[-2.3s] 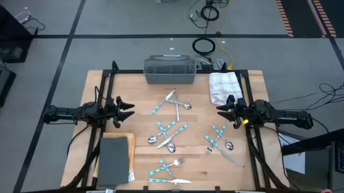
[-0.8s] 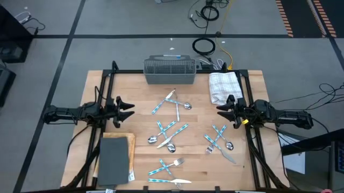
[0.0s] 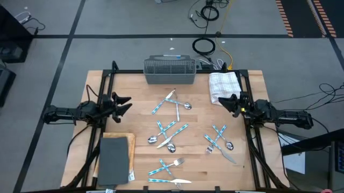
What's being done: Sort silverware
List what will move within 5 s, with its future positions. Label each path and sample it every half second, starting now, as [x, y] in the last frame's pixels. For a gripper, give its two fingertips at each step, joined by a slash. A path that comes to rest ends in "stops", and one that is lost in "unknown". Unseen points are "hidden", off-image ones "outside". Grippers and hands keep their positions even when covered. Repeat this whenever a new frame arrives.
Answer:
robot's left gripper: [132, 99]/[133, 105] [131, 97]/[132, 103] [126, 92]/[125, 96] [143, 101]/[143, 110] [154, 122]/[149, 129] [165, 117]/[164, 125] [170, 118]/[174, 123] [173, 125]/[179, 129] [171, 129]/[176, 134] [171, 129]/[176, 135] [171, 132]/[176, 137]
robot's right gripper: [219, 100]/[218, 98] [219, 99]/[219, 97] [222, 97]/[221, 95] [225, 94]/[225, 91] [222, 97]/[222, 94] [222, 97]/[222, 94] [219, 102]/[220, 99] [218, 103]/[220, 101] stops

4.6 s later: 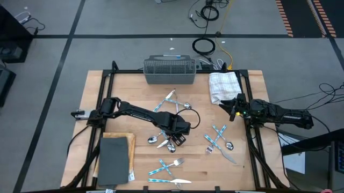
knife with blue patterned handle: [173, 136] [172, 137] [172, 138] [177, 128] [177, 104] [162, 65] [156, 62] [149, 59] [149, 61] [150, 65] [154, 70]
robot's left gripper: [171, 130]/[176, 135] [170, 132]/[175, 138] [170, 138]/[171, 138] [177, 133]/[178, 134] [173, 101]/[173, 102] [158, 61]/[158, 62] [143, 51]/[143, 51] [146, 55]/[146, 56] [147, 57]/[146, 57] [148, 62]/[147, 63] [150, 62]/[146, 65]

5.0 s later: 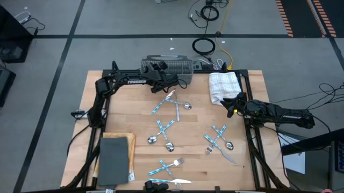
fork with blue patterned handle: [170, 174] [170, 174] [170, 174] [170, 174] [170, 174] [170, 174] [171, 174] [171, 173] [171, 170] [172, 164] [173, 156]
knife with blue patterned handle: [170, 181] [170, 181] [170, 181] [170, 181] [170, 181] [170, 181] [170, 181] [170, 181] [170, 179] [172, 176] [173, 173]
robot's left gripper: [150, 62]/[146, 65] [154, 52]/[150, 57] [160, 81]/[161, 88] [151, 133]/[148, 140] [162, 152]/[159, 158] [164, 154]/[160, 159] [163, 159]/[159, 164] [165, 160]/[160, 164] [165, 160]/[161, 164] [163, 160]/[162, 161] [163, 149]/[162, 150]

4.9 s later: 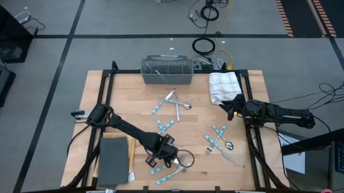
fork with blue patterned handle: [173, 158] [173, 148] [170, 137] [172, 118] [185, 82] [189, 58] [171, 54] [171, 59] [173, 59] [173, 64] [173, 69]
knife with blue patterned handle: [173, 174] [174, 168] [173, 166] stops
robot's left gripper: [163, 152]/[162, 153] [165, 142]/[164, 143] [157, 126]/[156, 128] [160, 114]/[160, 116] [187, 76]/[188, 77] [188, 66]/[189, 67] [173, 59]/[175, 59] [173, 64]/[174, 64] [173, 63]/[174, 63] [173, 64]/[176, 64] [173, 63]/[177, 64]

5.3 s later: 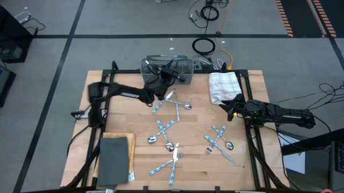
spoon with blue patterned handle: [223, 138] [223, 138] [223, 138] [223, 138] [223, 138] hidden hidden hidden [193, 63] hidden hidden
robot's left gripper: [175, 59]/[179, 61] [181, 104]/[181, 108] [169, 117]/[170, 122] [157, 121]/[158, 126] [156, 121]/[157, 126] [155, 120]/[156, 125] [155, 119]/[156, 124] [153, 115]/[154, 119] [148, 102]/[151, 107] [144, 100]/[147, 104] [144, 100]/[147, 104]
robot's right gripper: [219, 105]/[221, 102] [217, 114]/[218, 111] [217, 123]/[218, 120] [216, 132]/[218, 127] [216, 132]/[219, 125] [217, 130]/[217, 130] [206, 122]/[206, 122] [205, 83]/[205, 83] [187, 64]/[187, 64] [182, 52]/[182, 52] [185, 59]/[185, 59]

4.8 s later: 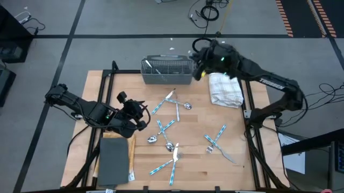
spoon with blue patterned handle: hidden [189, 60] [194, 65] [187, 86] [185, 102] [185, 104] [184, 105] [183, 105] [183, 106] [183, 106] [182, 110]
robot's left gripper: [145, 101]/[147, 105] [144, 100]/[147, 104] [140, 90]/[145, 92] [171, 98]/[173, 102] [179, 103]/[179, 107] [181, 111]/[179, 115] [182, 109]/[180, 113] [183, 110]/[182, 113] [185, 112]/[184, 115] [184, 113]/[184, 113] [183, 116]/[183, 116]
robot's right gripper: [189, 57]/[189, 57] [185, 56]/[185, 56] [197, 56]/[197, 56] [188, 77]/[188, 77] [185, 93]/[185, 93] [185, 95]/[185, 95] [184, 96]/[184, 96] [183, 97]/[183, 97] [182, 97]/[182, 97] [182, 98]/[180, 95] [197, 87]/[195, 78]

